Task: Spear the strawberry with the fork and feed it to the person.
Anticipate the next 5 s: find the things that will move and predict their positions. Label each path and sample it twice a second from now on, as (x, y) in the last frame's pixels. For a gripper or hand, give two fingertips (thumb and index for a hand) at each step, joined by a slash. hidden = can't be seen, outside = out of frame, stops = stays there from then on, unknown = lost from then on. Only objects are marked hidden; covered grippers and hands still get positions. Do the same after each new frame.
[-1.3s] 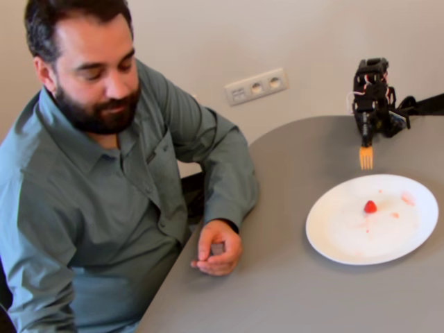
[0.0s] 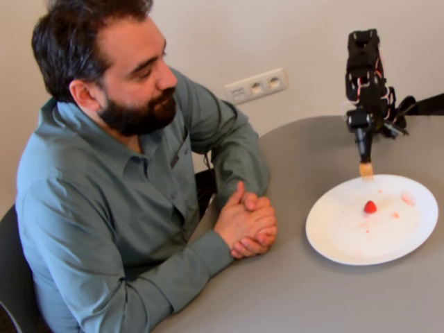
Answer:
red strawberry: (370, 207) (370, 207) (370, 208) (364, 210) (356, 209) (356, 209) (356, 209) (356, 209) (356, 209) (359, 204) (357, 193)
small wooden fork: (366, 170) (368, 185) (367, 192) (355, 198) (363, 189) (359, 188) (356, 189) (354, 190) (354, 194) (356, 192) (354, 184)
black robot gripper: (361, 163)/(369, 163) (364, 177)/(371, 176) (363, 184)/(370, 183) (351, 190)/(359, 190) (358, 181)/(366, 181) (354, 180)/(362, 180) (352, 181)/(359, 181) (350, 182)/(357, 182) (350, 186)/(358, 186) (352, 186)/(360, 186) (350, 177)/(357, 177)
human hand (person's right) on the left: (241, 182)/(273, 210) (245, 184)/(275, 211) (246, 184)/(275, 211) (246, 185)/(275, 211) (246, 185)/(275, 211) (230, 178)/(262, 202) (236, 174)/(261, 186) (241, 171)/(261, 174) stops
human hand (person's left) on the right: (250, 207)/(234, 252) (252, 208)/(234, 254) (251, 209)/(234, 254) (251, 209)/(234, 254) (251, 209)/(234, 254) (238, 200)/(228, 250) (228, 190)/(227, 217) (220, 182)/(226, 191) stops

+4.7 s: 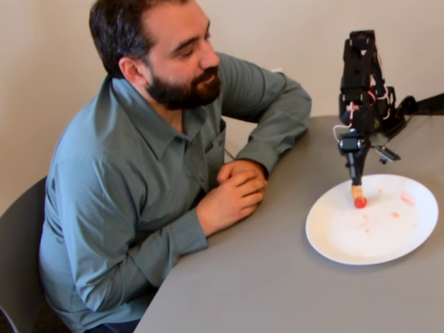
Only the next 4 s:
red strawberry: (360, 202) (354, 187) (270, 120) (231, 83) (242, 92) (261, 108) (243, 96) hidden hidden
small wooden fork: (357, 191) (352, 178) (276, 110) (241, 75) (252, 83) (269, 98) (254, 87) (250, 89) (321, 112)
black robot gripper: (353, 185)/(361, 185) (348, 171)/(355, 171) (277, 100)/(283, 104) (246, 68)/(250, 73) (256, 75)/(261, 80) (272, 88)/(278, 93) (258, 78)/(263, 85) (256, 80)/(261, 86) (320, 102)/(327, 104)
human hand (person's right) on the left: (241, 171)/(261, 176) (241, 171)/(261, 176) (241, 171)/(261, 175) (240, 171)/(260, 175) (240, 172)/(259, 175) (239, 172)/(259, 176) (240, 173)/(260, 176) (242, 178)/(263, 181) (233, 181)/(267, 173)
human hand (person's left) on the right: (221, 182)/(227, 192) (221, 182)/(227, 192) (221, 182)/(227, 192) (221, 182)/(227, 192) (222, 182)/(227, 192) (222, 182)/(228, 192) (223, 182)/(228, 193) (226, 183)/(232, 196) (220, 177)/(241, 179)

